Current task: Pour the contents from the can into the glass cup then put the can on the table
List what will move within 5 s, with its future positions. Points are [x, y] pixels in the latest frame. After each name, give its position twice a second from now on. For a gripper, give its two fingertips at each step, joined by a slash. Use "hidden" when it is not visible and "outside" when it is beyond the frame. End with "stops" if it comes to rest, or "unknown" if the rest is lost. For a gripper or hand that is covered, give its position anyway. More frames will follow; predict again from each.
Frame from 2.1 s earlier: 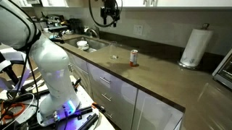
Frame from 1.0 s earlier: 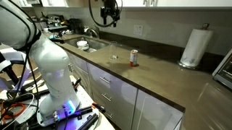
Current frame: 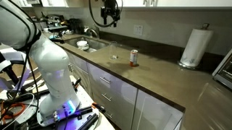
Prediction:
gripper: [115, 27]/[106, 25] [120, 29]/[112, 25] [125, 33]/[121, 25] [131, 39]/[129, 30] [132, 40]/[131, 31] [132, 43]/[133, 33] [138, 45]/[142, 35] [144, 48]/[148, 38] [141, 52]/[146, 44] [140, 55]/[145, 48] [139, 55]/[145, 48]

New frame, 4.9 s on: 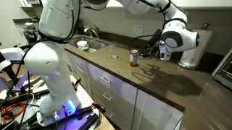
gripper: [139, 55]/[145, 48] [140, 56]/[145, 49] [138, 54]/[144, 47] [137, 53]/[144, 47] [136, 56]/[143, 51] [135, 56]/[142, 52] [135, 56]/[142, 52] [134, 57]/[141, 54] [131, 57]/[138, 53] [130, 55]/[136, 52] [129, 55]/[136, 51]

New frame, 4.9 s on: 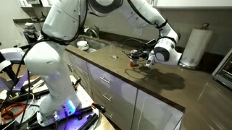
gripper: [129, 55]/[136, 51] [128, 54]/[135, 50] [128, 53]/[134, 50] [127, 53]/[134, 49] [127, 52]/[132, 49] [128, 52]/[131, 50] [127, 53]/[133, 49] [127, 53]/[133, 50] [127, 53]/[131, 51] [127, 53]/[131, 51] [126, 53]/[130, 51]

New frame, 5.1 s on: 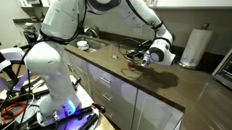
orange and white can: [131, 58] [129, 58] [128, 56] [127, 55] [127, 56] [123, 52] [121, 47] [120, 45] [120, 45] [120, 45] [119, 43]
gripper: [125, 53]/[129, 51] [123, 52]/[127, 50] [122, 50]/[126, 48] [121, 50]/[125, 48] [120, 50]/[124, 48] [117, 47]/[120, 45] [114, 42]/[117, 40] [113, 40]/[116, 38] stops

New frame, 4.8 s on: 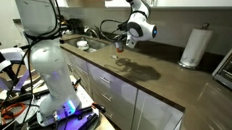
orange and white can: [119, 44] [119, 42] [118, 41] [118, 41] [118, 42] [119, 43] [117, 43] [115, 44] stops
gripper: [112, 39]/[116, 37] [112, 38]/[116, 36] [111, 37]/[115, 35] [111, 37]/[115, 35] [111, 38]/[115, 36] [112, 39]/[116, 38] [111, 40]/[115, 38] [108, 41]/[112, 40] stops

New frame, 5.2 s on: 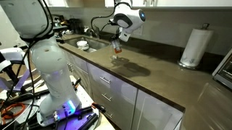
orange and white can: [116, 45] [117, 43] [117, 41] [120, 40] [120, 41] [119, 42] stops
gripper: [110, 42]/[114, 40] [110, 40]/[114, 39] [110, 39]/[114, 38] [113, 38]/[117, 37] [114, 40]/[118, 39] [112, 41]/[115, 40] [110, 41]/[114, 41] [111, 42]/[115, 41] stops

